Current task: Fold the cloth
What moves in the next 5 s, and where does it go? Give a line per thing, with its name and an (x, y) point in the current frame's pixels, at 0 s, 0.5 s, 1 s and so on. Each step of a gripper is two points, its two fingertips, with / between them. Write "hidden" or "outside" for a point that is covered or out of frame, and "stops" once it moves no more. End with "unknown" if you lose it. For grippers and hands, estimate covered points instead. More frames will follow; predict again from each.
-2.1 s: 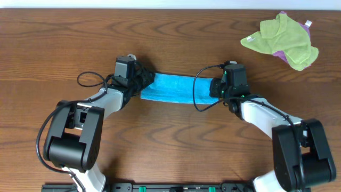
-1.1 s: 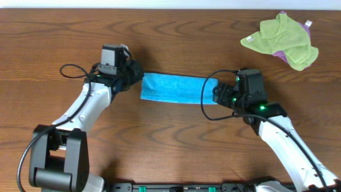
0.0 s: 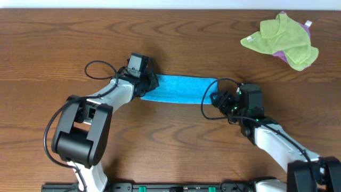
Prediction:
blue cloth: (180, 89) (179, 89) (179, 89) (179, 89) (174, 87) (169, 86) (163, 87) (162, 89) (160, 90) (158, 91) (157, 91)
robot's left gripper: (154, 83)/(154, 82) (153, 83)/(154, 83) (153, 84)/(153, 84) (153, 85)/(154, 85) (153, 87)/(154, 86) (154, 87)/(154, 87) (154, 87)/(154, 87) (144, 87)/(145, 87) (133, 79)/(133, 78) (127, 80)/(128, 80) (122, 79)/(122, 79)
robot's right gripper: (211, 95)/(220, 104) (209, 93)/(217, 102) (207, 88)/(213, 95) (209, 88)/(209, 88) (205, 77)/(205, 77) (180, 71)/(180, 71) (165, 78)/(165, 78) (164, 80)/(164, 80) (154, 82)/(154, 82) (146, 90)/(150, 90) (139, 95)/(146, 92)

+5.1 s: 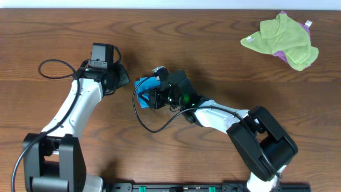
blue cloth: (157, 91) (157, 91) (157, 91) (157, 91) (157, 91) (157, 91) (157, 90) (158, 87) (152, 68) (121, 19) (103, 12)
robot's left gripper: (120, 79)/(122, 78) (109, 84)/(126, 76) (113, 87)/(134, 77) (122, 92)/(141, 81) (133, 107)/(149, 94) (139, 113)/(152, 98) (142, 110)/(155, 95) (151, 99)/(151, 98) (147, 69)/(148, 69) (116, 17)/(116, 17) (96, 8)/(97, 8)
robot's right gripper: (138, 95)/(146, 92) (153, 87)/(171, 83) (195, 93)/(217, 87) (220, 118)/(243, 116) (221, 127)/(243, 126) stops

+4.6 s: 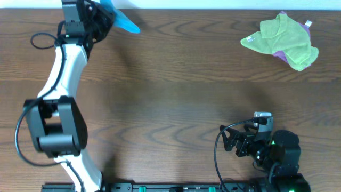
blue cloth: (117, 15) (100, 12) (99, 28) (101, 37) (101, 43) (100, 47) stops
robot's left gripper: (112, 14)/(112, 14) (94, 11)/(95, 11) (95, 24)/(95, 24) (97, 42)/(97, 41) (95, 57)/(101, 52) (89, 66)/(107, 53) (78, 55)/(98, 41) (83, 52)/(107, 41) (70, 72)/(98, 60) (68, 96)/(96, 85) (80, 124)/(107, 118)

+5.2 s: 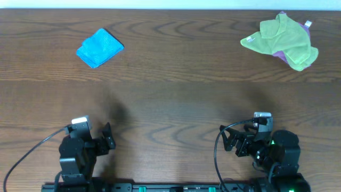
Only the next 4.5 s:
robot's left gripper: (82, 129)/(109, 125) (85, 136)/(112, 133) (89, 135)/(115, 136) stops
robot's right gripper: (221, 127)/(243, 126) (221, 127)/(243, 126) (221, 127)/(243, 126) (221, 127)/(243, 126) (224, 124)/(248, 123) (226, 132)/(252, 125) (232, 131)/(259, 127) stops

